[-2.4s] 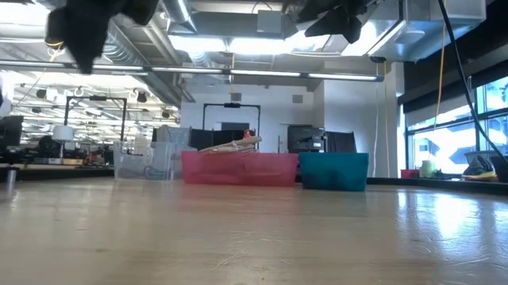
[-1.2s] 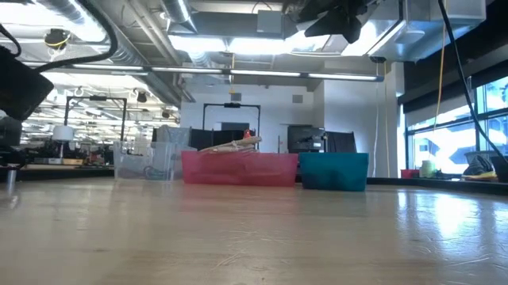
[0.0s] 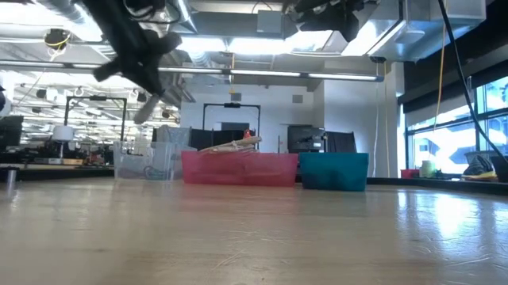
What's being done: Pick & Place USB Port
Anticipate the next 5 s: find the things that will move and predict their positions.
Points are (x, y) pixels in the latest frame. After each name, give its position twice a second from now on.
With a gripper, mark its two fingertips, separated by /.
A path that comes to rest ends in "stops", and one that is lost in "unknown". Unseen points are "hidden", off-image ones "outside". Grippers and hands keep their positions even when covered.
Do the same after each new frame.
grey USB adapter: (148, 108) (149, 139) (139, 160) (134, 165) stops
robot's left gripper: (159, 97)/(160, 97) (159, 133)/(160, 133) (157, 161)/(157, 161) (156, 171)/(158, 171) (168, 140)/(181, 135) (182, 6)/outside outside outside (159, 13)/(155, 2) (148, 67)/(144, 59) (154, 85)/(151, 79)
robot's right gripper: (296, 12)/(301, 30) (295, 12)/(301, 30) (296, 12)/(301, 31) (295, 12)/(301, 31) (296, 12)/(301, 30) outside/(346, 11) outside outside outside outside outside

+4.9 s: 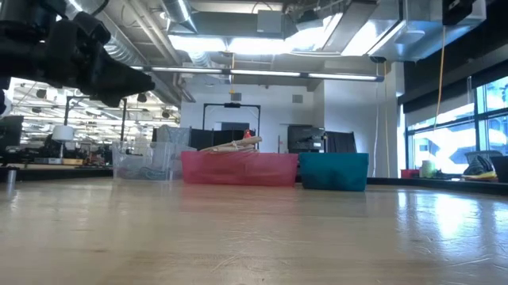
robot's left gripper: (154, 85)/(150, 79) (154, 87)/(151, 77) (152, 74)/(149, 64) (138, 29)/(133, 16) (136, 24)/(130, 11) (136, 25)/(130, 11) (136, 25)/(130, 12) (136, 25)/(130, 12) (136, 25)/(130, 12) (133, 39)/(126, 32) (123, 47)/(111, 39)
robot's right gripper: outside outside outside outside outside (406, 44)/(404, 46) (408, 59)/(406, 61) (404, 66)/(402, 67) stops

